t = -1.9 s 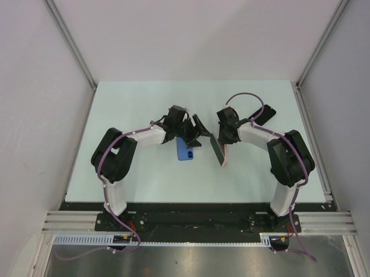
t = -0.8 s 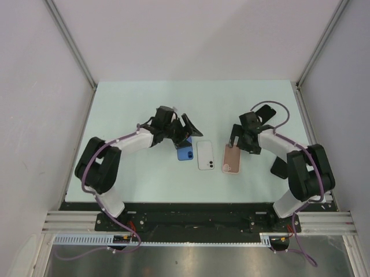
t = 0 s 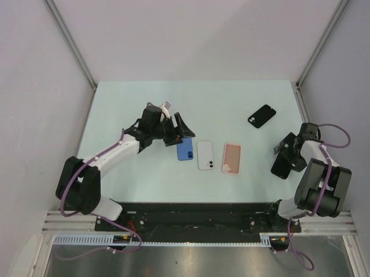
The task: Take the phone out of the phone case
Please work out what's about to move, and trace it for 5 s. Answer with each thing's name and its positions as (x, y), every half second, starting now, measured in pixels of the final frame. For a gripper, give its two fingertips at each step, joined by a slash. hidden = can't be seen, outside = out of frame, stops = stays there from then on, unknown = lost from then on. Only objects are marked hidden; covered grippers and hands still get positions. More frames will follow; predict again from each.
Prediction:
white phone: (283, 163) (283, 163) (282, 162) (280, 160) (277, 158) (265, 157) (255, 156) (253, 156) (251, 155) (250, 155) (247, 155)
black phone case: (283, 163) (283, 163) (282, 162) (280, 160) (277, 158) (265, 157) (255, 156) (253, 156) (251, 155) (250, 155) (247, 155)
robot's left gripper: (183, 141)/(194, 135) (184, 146)/(195, 140) (185, 147)/(196, 141) (185, 147)/(196, 141) (185, 147)/(196, 141) (185, 147)/(196, 142) (185, 147)/(196, 142) (185, 147)/(196, 142) (186, 147)/(196, 141) (203, 144)/(213, 139) (224, 150)/(233, 143)
robot's right gripper: (276, 153)/(291, 167) (271, 156)/(287, 164) (255, 147)/(272, 156) (275, 155)/(289, 169) (270, 153)/(285, 164) (259, 153)/(276, 161) (245, 153)/(263, 159) (244, 157)/(263, 162) (243, 159)/(259, 163) (241, 157)/(255, 163) (240, 155)/(252, 164)

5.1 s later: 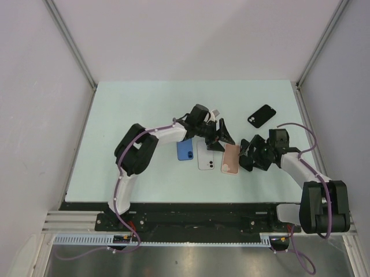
white phone: (246, 155) (243, 155) (242, 155) (234, 143) (230, 131) (224, 130) (218, 128) (217, 128) (215, 127) (214, 125) (212, 123)
black phone case: (246, 155) (243, 155) (242, 155) (234, 143) (230, 131) (224, 130) (218, 128) (217, 128) (215, 127) (214, 125) (212, 123)
robot's left gripper: (225, 150)/(235, 144) (237, 152)/(246, 145) (242, 151)/(243, 150) (234, 142)/(235, 141) (228, 126)/(228, 125) (225, 126)/(224, 121) (224, 124)/(224, 122) (222, 123)/(222, 122) (220, 122)/(220, 121) (219, 120)/(219, 118) (216, 117)/(216, 116)
robot's right gripper: (240, 155)/(252, 164) (236, 155)/(248, 164) (236, 155)/(247, 163) (237, 149)/(246, 156) (229, 135)/(234, 140) (224, 135)/(224, 136) (218, 134)/(218, 135) (224, 134)/(226, 136) stops

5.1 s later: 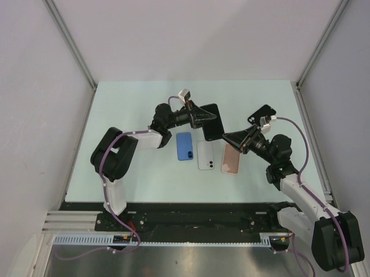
white phone: (212, 122) (211, 120) (207, 117) (201, 108) (197, 96) (191, 88) (187, 83) (188, 87) (189, 90) (188, 83) (189, 82)
black phone case: (212, 122) (211, 120) (207, 117) (201, 108) (197, 96) (191, 88) (187, 83) (188, 87) (189, 90) (188, 83) (189, 82)
robot's left gripper: (216, 116)/(216, 115) (215, 115)/(215, 114) (214, 112)/(213, 111) (207, 105)/(207, 104) (199, 86)/(199, 85) (196, 81)/(195, 80) (191, 76)/(190, 74) (191, 80)/(191, 79) (192, 83)/(192, 82) (194, 76)/(193, 75) (193, 73)/(192, 72)
robot's right gripper: (223, 135)/(224, 137) (221, 132)/(221, 134) (218, 129)/(218, 129) (212, 122)/(212, 122) (210, 104)/(209, 104) (208, 98)/(207, 98) (203, 93)/(202, 93) (204, 99)/(204, 99) (205, 102)/(204, 102) (206, 96)/(205, 96) (205, 92)/(205, 93)

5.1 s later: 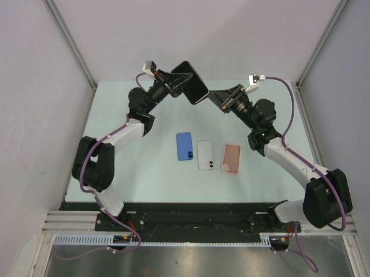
white phone: (190, 83) (196, 96) (200, 104) (203, 111) (216, 116) (229, 122) (220, 125) (218, 128) stops
black phone case: (190, 83) (196, 96) (200, 104) (203, 111) (216, 116) (230, 122) (221, 126) (219, 128) stops
robot's left gripper: (194, 75)/(194, 74) (202, 90)/(201, 89) (206, 98)/(205, 97) (213, 114)/(213, 104) (212, 125)/(218, 118) (208, 123)/(215, 117) (204, 128)/(214, 124) (206, 127)/(216, 124) (209, 130)/(220, 127) stops
robot's right gripper: (204, 94)/(205, 95) (197, 111)/(198, 112) (200, 116)/(200, 117) (204, 121)/(205, 122) (219, 123)/(220, 124) (228, 130)/(230, 131) (221, 137)/(222, 137) (220, 136)/(221, 136) stops

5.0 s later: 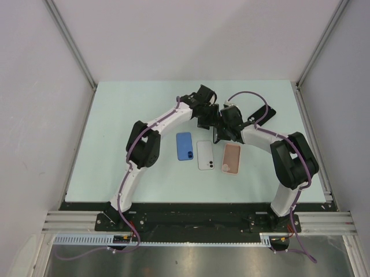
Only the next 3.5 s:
white phone: (215, 128) (211, 128) (204, 129) (192, 113) (201, 112) (204, 117) stops
black phone case: (217, 128) (217, 128) (215, 128) (230, 116) (231, 118) stops
robot's left gripper: (209, 129)/(218, 128) (206, 132)/(212, 133) (206, 134)/(207, 134) (195, 117)/(196, 116) (204, 115)/(208, 113) (192, 119)/(206, 114) (166, 129)/(184, 125) (156, 153)/(175, 153)
robot's right gripper: (218, 136)/(219, 136) (216, 136)/(217, 136) (216, 136)/(217, 136) (230, 124)/(231, 124) (230, 119)/(238, 126) (248, 112)/(262, 123) (245, 128)/(263, 138) (249, 153)/(268, 162)

